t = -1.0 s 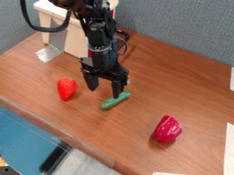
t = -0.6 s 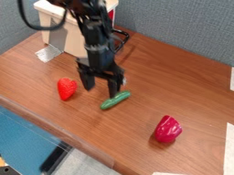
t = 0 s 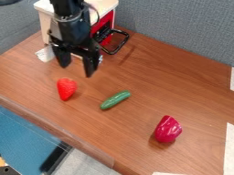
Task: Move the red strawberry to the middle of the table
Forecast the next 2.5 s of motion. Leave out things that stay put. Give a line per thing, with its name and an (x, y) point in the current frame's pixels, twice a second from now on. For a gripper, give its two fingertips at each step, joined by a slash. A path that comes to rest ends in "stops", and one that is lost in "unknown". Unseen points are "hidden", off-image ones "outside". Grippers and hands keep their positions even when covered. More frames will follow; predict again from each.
red strawberry: (67, 88) (68, 88) (76, 83) (84, 79) (128, 73) (163, 76)
robot gripper: (65, 66)/(89, 76) (63, 81)/(86, 91) (69, 80)/(91, 89) (74, 79)/(96, 87) (117, 73)/(139, 81) (152, 77)/(172, 85)

